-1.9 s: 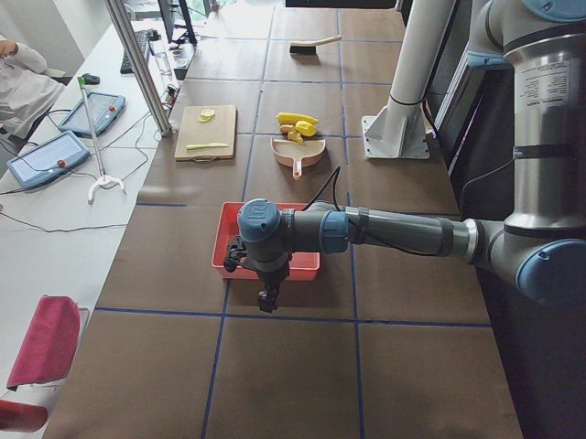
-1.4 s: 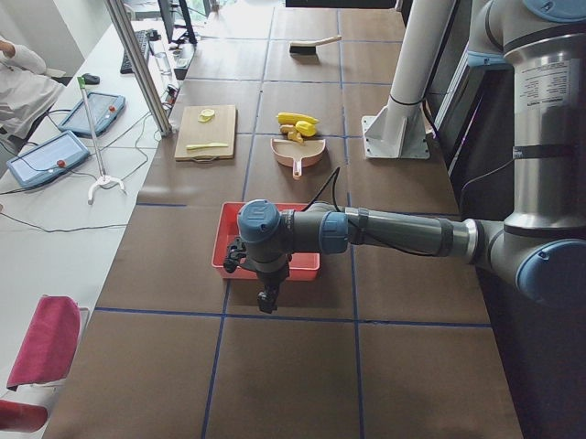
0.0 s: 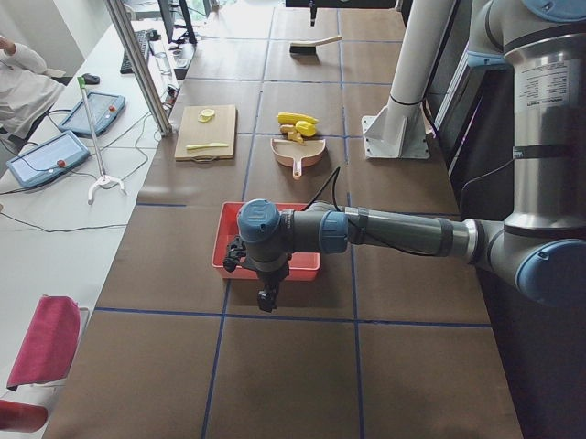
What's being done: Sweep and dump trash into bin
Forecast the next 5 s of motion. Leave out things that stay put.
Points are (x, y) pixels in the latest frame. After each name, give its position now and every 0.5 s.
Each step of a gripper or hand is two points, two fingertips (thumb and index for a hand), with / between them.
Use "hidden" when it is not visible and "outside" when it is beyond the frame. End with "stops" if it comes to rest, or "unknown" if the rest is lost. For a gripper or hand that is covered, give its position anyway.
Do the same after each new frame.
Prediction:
robot's left gripper: (274, 306)/(285, 276) (274, 307)/(286, 276) (274, 306)/(286, 276) (274, 306)/(286, 276) (274, 306)/(286, 276) (273, 304)/(285, 274) (253, 291)/(269, 263) (244, 280)/(262, 254) (226, 238)/(251, 222) (234, 190)/(260, 180) (262, 158)/(286, 152)
robot's right gripper: (313, 26)/(313, 19) (319, 39)/(319, 31) (324, 49)/(323, 40) (324, 51)/(324, 44) (324, 50)/(324, 48) stops

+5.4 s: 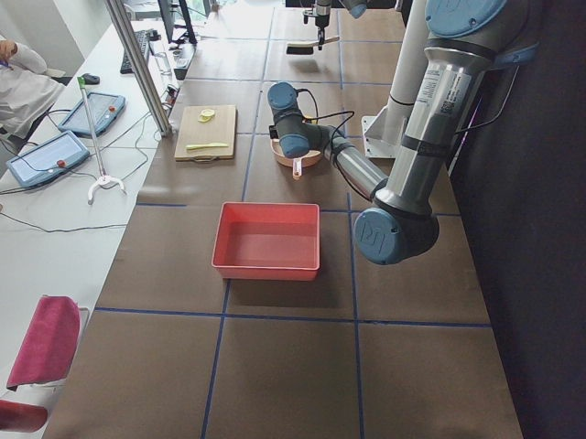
robot's left gripper: (281, 141)/(304, 137) (287, 144)/(310, 142) (287, 156)/(309, 155) (286, 166)/(308, 164) (286, 172)/(307, 170) (288, 173)/(308, 170) (290, 172)/(309, 169) (295, 171)/(305, 169) stops

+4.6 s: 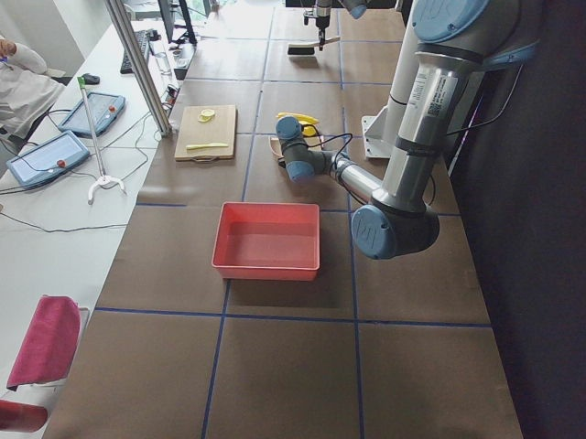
wooden hand brush: (309, 46) (309, 46) (309, 46) (309, 47) (309, 47) (309, 47) (309, 47) (310, 54) (312, 63) (317, 79) (321, 95)
hand on the right: (3, 48)/(2, 56) (3, 48)/(2, 56) (3, 48)/(2, 56) (4, 48)/(3, 56) (4, 47)/(3, 55) (4, 46)/(4, 55) (6, 48)/(8, 57) (13, 51)/(16, 60) (19, 53)/(23, 62) stops
robot's right gripper: (322, 51)/(322, 49) (323, 51)/(322, 49) (323, 51)/(322, 49) (323, 51)/(323, 49) (323, 51)/(323, 49) (323, 51)/(323, 49) (323, 52)/(323, 49) (324, 55)/(324, 52) (325, 67)/(325, 65) (330, 86)/(330, 83) (338, 101)/(338, 98)

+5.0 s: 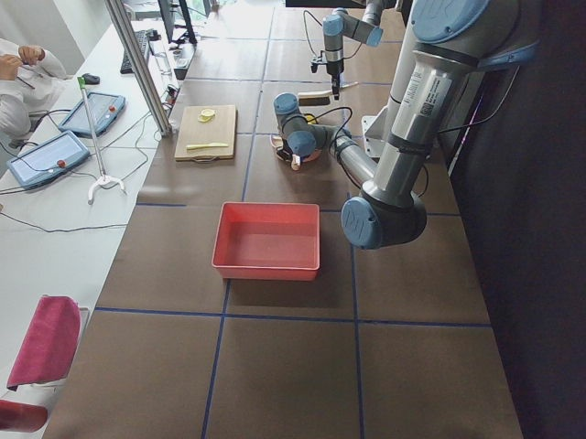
wooden hand brush: (321, 95) (320, 101) (319, 106) (317, 108) (314, 110) (313, 113) (313, 116) (312, 119) (313, 121) (313, 124) (314, 126)
yellow corn cob: (298, 119) (298, 119) (297, 119) (297, 120) (297, 121) (293, 125) (291, 128) (288, 131) (287, 133) (285, 134) (283, 136)
robot's right gripper: (338, 101)/(338, 98) (337, 107)/(338, 104) (332, 112)/(332, 109) (326, 112)/(327, 109) (326, 114)/(326, 111) (325, 119)/(325, 115) (325, 121)/(325, 117) (324, 123)/(324, 120) (322, 127)/(323, 124) (323, 131)/(323, 128) (326, 133)/(326, 130)

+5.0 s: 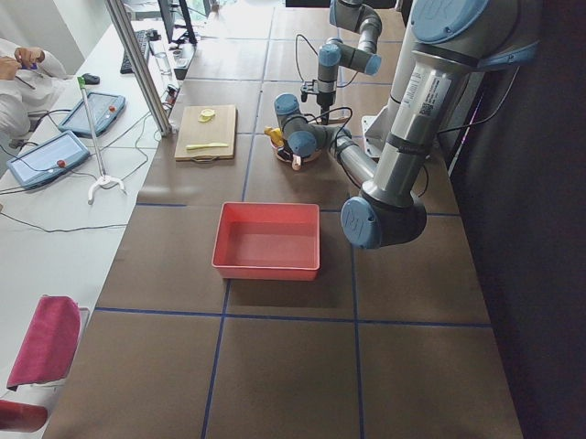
wooden hand brush: (314, 126) (318, 128) (321, 129) (324, 130) (324, 128) (322, 125) (316, 119) (311, 114) stops
beige dustpan: (297, 149) (297, 149) (297, 150) (297, 150) (297, 150) (297, 150) (297, 147) (297, 141) (294, 134) (281, 132) (262, 132)
yellow corn cob: (283, 136) (284, 138) (286, 140) (287, 142) (287, 142) (287, 142) (287, 139) (287, 133) (284, 127) (272, 126) (254, 127)
hand on the right: (17, 54)/(22, 64) (18, 52)/(19, 56) (18, 50)/(16, 49) (18, 48)/(14, 43) stops
robot's left gripper: (295, 165)/(303, 164) (295, 165)/(303, 164) (295, 165)/(303, 165) (295, 166)/(303, 165) (295, 166)/(303, 165) (295, 166)/(303, 165) (295, 164)/(303, 163) (294, 158)/(302, 158) (292, 150)/(299, 150) (281, 148)/(289, 147) (267, 152)/(275, 151)
robot's right gripper: (326, 134)/(326, 130) (329, 137)/(329, 134) (333, 139)/(333, 136) (333, 138)/(333, 135) (332, 134)/(332, 130) (332, 129)/(332, 126) (326, 121)/(325, 118) (323, 117)/(323, 114) stops

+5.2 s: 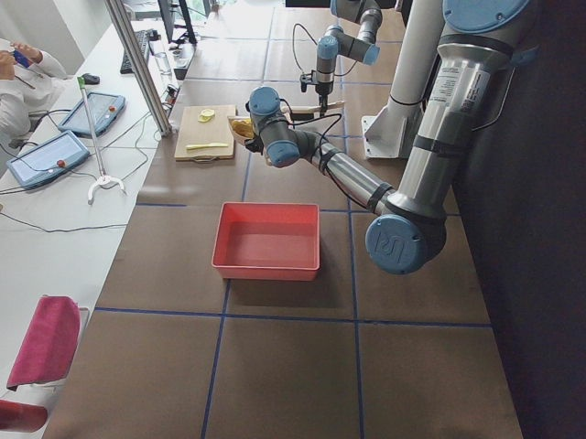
beige dustpan: (256, 133) (242, 153) (232, 174) (231, 199) (230, 223) (229, 242) (227, 247) (225, 247) (223, 247) (227, 225) (231, 208)
yellow corn cob: (249, 127) (234, 149) (224, 171) (223, 195) (222, 219) (235, 231) (249, 232) (262, 228) (275, 224) stops
tan ginger root: (250, 132) (235, 153) (225, 175) (222, 199) (220, 223) hidden hidden hidden (273, 237) stops
yellow toy potato: hidden hidden hidden hidden (254, 229) (258, 242) (266, 249) (275, 251) (283, 254) (281, 256) (279, 257)
robot's left gripper: (261, 155)/(270, 154) (246, 172)/(255, 170) (241, 201)/(251, 199) (239, 231)/(250, 228) (231, 254)/(243, 253) (224, 272)/(236, 273) (215, 270)/(227, 273) (209, 265)/(221, 268) (204, 263)/(216, 267) (216, 253)/(228, 255) (226, 222)/(237, 221)

